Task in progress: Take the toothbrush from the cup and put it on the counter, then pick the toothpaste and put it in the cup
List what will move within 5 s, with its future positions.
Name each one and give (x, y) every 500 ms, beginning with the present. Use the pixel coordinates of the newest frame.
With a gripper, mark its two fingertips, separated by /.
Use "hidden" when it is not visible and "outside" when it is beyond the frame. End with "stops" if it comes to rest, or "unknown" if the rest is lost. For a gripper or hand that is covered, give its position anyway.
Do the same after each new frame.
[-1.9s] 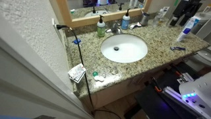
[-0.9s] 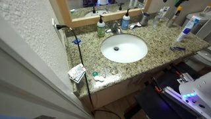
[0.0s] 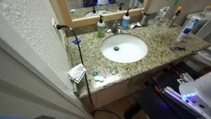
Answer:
blue toothbrush: (143, 14) (143, 14) (143, 14) (143, 14) (143, 14) (143, 14) (143, 14) (143, 14) (145, 14) (145, 14) (147, 10)
gripper: outside outside (158, 5)/(148, 6) (157, 6)/(147, 8) (151, 7)/(142, 9) (149, 9)/(140, 10) (147, 9)/(138, 11) (144, 9)/(138, 11) (145, 10)/(144, 11) (145, 11)/(144, 11) (147, 5)/(146, 5)

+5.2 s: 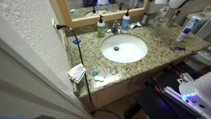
blue toothbrush: (149, 8) (145, 14) (141, 22) (148, 24) (153, 30) (154, 32) (158, 33) stops
gripper: (150, 1)/(150, 1) (145, 7)/(144, 7) (144, 15)/(144, 14) (148, 18)/(147, 17) (157, 24)/(156, 24) (159, 27)/(158, 27) (162, 31)/(159, 29) (162, 16)/(154, 11) (160, 18)/(152, 12) (148, 21)/(141, 14) (145, 26)/(138, 20)

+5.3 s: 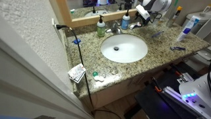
small crumpled toothpaste tube: (136, 26) (135, 25) (135, 25) (138, 22) (144, 16) (152, 10) (156, 7) (155, 7) (154, 6) (152, 4) (152, 5)
gripper: (141, 26)/(136, 20) (137, 27)/(133, 22) (135, 25)/(134, 24) (136, 22)/(136, 21) (144, 15)/(144, 15) (153, 5)/(153, 5) (158, 4)/(158, 4) (157, 3)/(157, 3) (156, 5)/(156, 5) stops

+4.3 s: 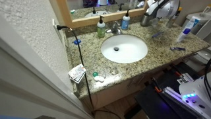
small crumpled toothpaste tube: (152, 3) (152, 4) (152, 5) (152, 6) (152, 6) (152, 15) (153, 22) stops
gripper: (153, 6)/(153, 5) (155, 6)/(155, 6) (154, 7)/(153, 7) (155, 8)/(154, 6) (155, 8)/(151, 3) (151, 12)/(149, 10) (151, 14)/(147, 7) (157, 14)/(152, 6) (160, 15)/(154, 8) (154, 18)/(149, 12) (150, 20)/(146, 15)

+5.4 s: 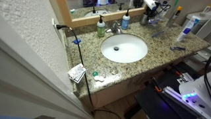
metal cup: (144, 19) (142, 20) (142, 23) (143, 24) (144, 24) stops
gripper: (148, 20)/(146, 17) (146, 21)/(145, 21) (146, 24)/(146, 24) (148, 25)/(147, 24) (152, 26)/(147, 23) (157, 18)/(150, 13) (168, 10)/(163, 4) (167, 13)/(163, 7) (163, 15)/(160, 9) (159, 17)/(157, 13) (160, 17)/(158, 14)

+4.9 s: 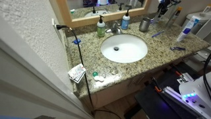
clear plastic bottle: (157, 17) (164, 18) (169, 20) stops
gripper: (159, 17)/(158, 14) (167, 16)/(165, 13) (172, 19)/(170, 16) (171, 18)/(169, 14) (177, 11)/(174, 6) (175, 6)/outside (170, 10)/(164, 5) (161, 15)/(156, 10) (160, 17)/(154, 12) (158, 21)/(153, 16) (157, 22)/(152, 17)

